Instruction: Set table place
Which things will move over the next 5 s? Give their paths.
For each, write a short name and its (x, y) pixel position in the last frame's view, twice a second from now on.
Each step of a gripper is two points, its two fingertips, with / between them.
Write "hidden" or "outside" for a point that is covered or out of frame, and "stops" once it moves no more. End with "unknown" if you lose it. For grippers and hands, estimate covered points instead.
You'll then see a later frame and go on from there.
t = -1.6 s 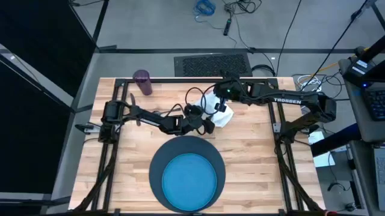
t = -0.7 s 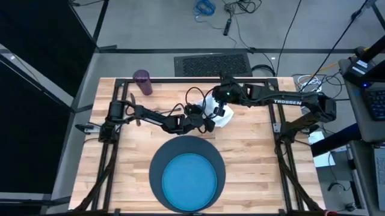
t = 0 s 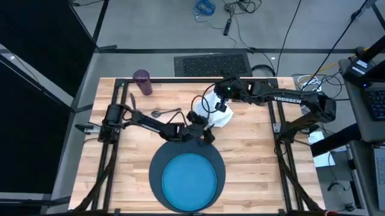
white napkin: (214, 110) (214, 110) (214, 110) (214, 110) (214, 110) (214, 110) (213, 111) (213, 109) (206, 101) (200, 85) (191, 91)
left gripper: (208, 119)/(214, 124) (202, 118)/(208, 123) (200, 117)/(208, 121) (199, 117)/(207, 120) (199, 116)/(206, 119) (198, 117)/(205, 119) (198, 119)/(200, 121) (193, 108)/(195, 109) (184, 89)/(186, 91) (178, 70)/(180, 71) (181, 73)/(183, 75)
right gripper: (215, 91)/(215, 94) (215, 91)/(215, 94) (215, 92)/(215, 94) (215, 92)/(215, 95) (215, 93)/(215, 95) (215, 93)/(215, 95) (215, 93)/(215, 95) (215, 87)/(215, 90) (216, 73)/(217, 76) (218, 56)/(219, 59) (216, 61)/(217, 63)

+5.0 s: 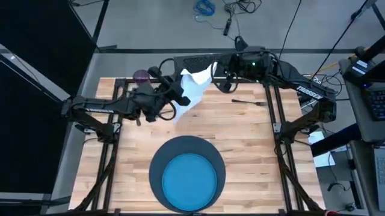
white napkin: (191, 91) (197, 96) (195, 110) (197, 117) (200, 118) (200, 118) (200, 120) stops
left gripper: (181, 73)/(183, 75) (183, 83)/(185, 85) (183, 93)/(183, 96) (183, 95)/(183, 98) (181, 95)/(182, 98) (178, 99)/(179, 101) (175, 105)/(177, 107) (173, 110)/(174, 112) (172, 114)/(174, 115) stops
right gripper: (216, 61)/(217, 63) (218, 68)/(219, 70) (219, 78)/(219, 80) (215, 77)/(216, 79) (211, 77)/(212, 79) (207, 82)/(208, 84) (207, 89)/(208, 91) (208, 95)/(208, 97) (207, 99)/(208, 101) stops

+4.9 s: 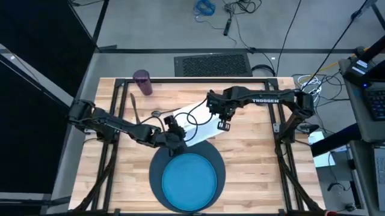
left gripper: (173, 116)/(175, 117) (175, 118)/(177, 120) (176, 118)/(183, 125) (178, 120)/(184, 127) (185, 121)/(189, 129) (190, 117)/(193, 124) (192, 116)/(194, 123) (193, 118)/(195, 125) stops
right gripper: (208, 101)/(209, 103) (209, 101)/(209, 104) (208, 101)/(209, 106) (206, 102)/(207, 108) (218, 104)/(219, 111) (226, 106)/(226, 112) (227, 108)/(226, 113) (225, 112)/(224, 118) (225, 117)/(223, 123) stops

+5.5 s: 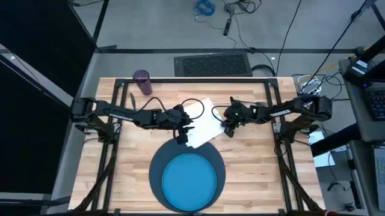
left gripper: (194, 120)/(195, 127) (194, 120)/(195, 127) (194, 120)/(195, 127) (192, 121)/(193, 128) (186, 131)/(185, 140) (188, 137)/(187, 145) (189, 141)/(188, 149) (190, 142)/(188, 150) (191, 142)/(190, 149) (192, 142)/(191, 148) (194, 143)/(193, 146)

